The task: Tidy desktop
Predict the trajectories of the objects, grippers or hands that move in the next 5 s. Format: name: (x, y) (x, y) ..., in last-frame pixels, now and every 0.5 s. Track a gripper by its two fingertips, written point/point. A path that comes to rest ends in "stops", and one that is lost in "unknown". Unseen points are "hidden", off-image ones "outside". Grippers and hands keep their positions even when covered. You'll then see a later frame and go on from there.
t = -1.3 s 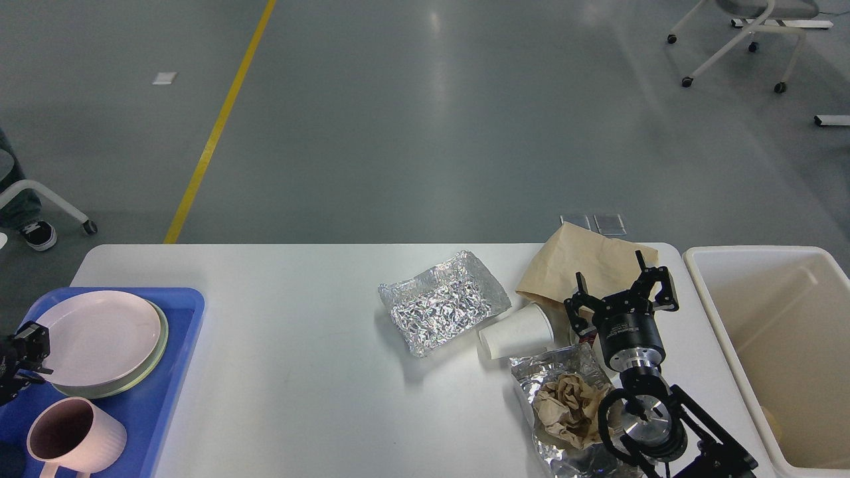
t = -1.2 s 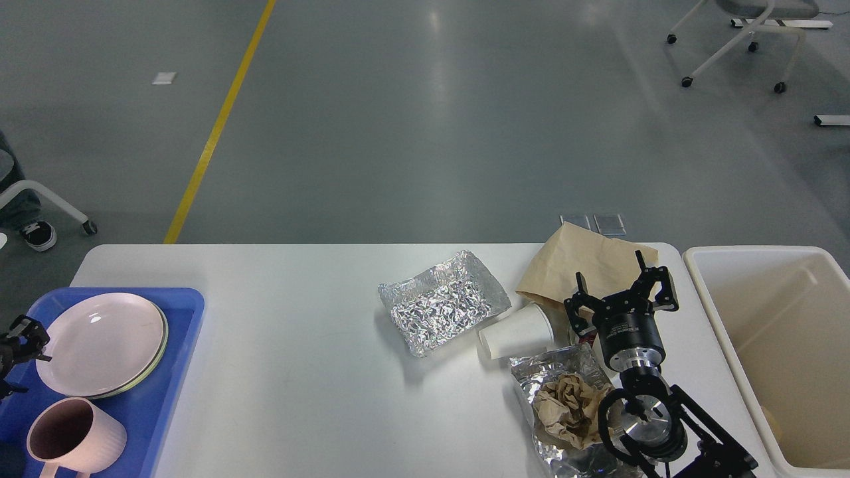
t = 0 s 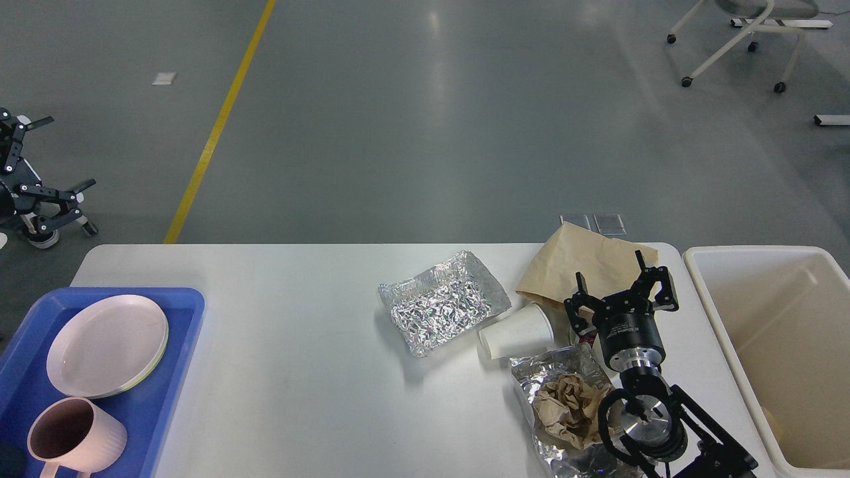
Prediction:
robot's left gripper: (54, 128)/(89, 185) (78, 147)/(138, 180) (146, 202)/(202, 230) (167, 200)/(223, 225) (169, 201)/(225, 226) (153, 226)/(211, 247) (130, 234)/(192, 249) stops
robot's right gripper: (634, 250)/(580, 270) (634, 250)/(580, 270) (633, 250)/(580, 270) (633, 250)/(580, 270) (633, 250)/(580, 270) (633, 250)/(580, 270) (633, 250)/(580, 270) (633, 250)/(580, 270) (633, 250)/(580, 270) (647, 244)/(593, 265) (691, 230)/(635, 254)

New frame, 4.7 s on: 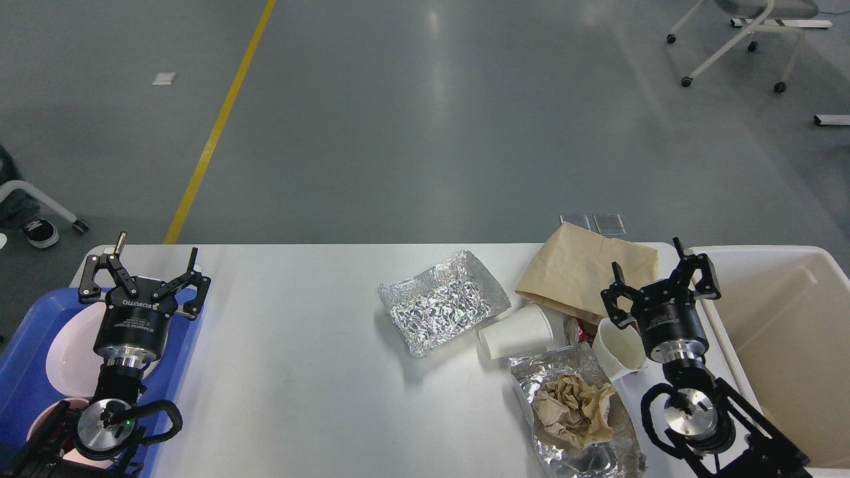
robot's right gripper: (681, 232)/(626, 255) (689, 235)/(634, 259) (692, 257)/(640, 281) (689, 261)/(638, 285) (692, 198)/(637, 224) (667, 153)/(653, 207) (588, 206)/(636, 232) (623, 233)/(704, 228) (628, 225)/(709, 221) (660, 239)/(722, 252) (631, 267)/(676, 293)

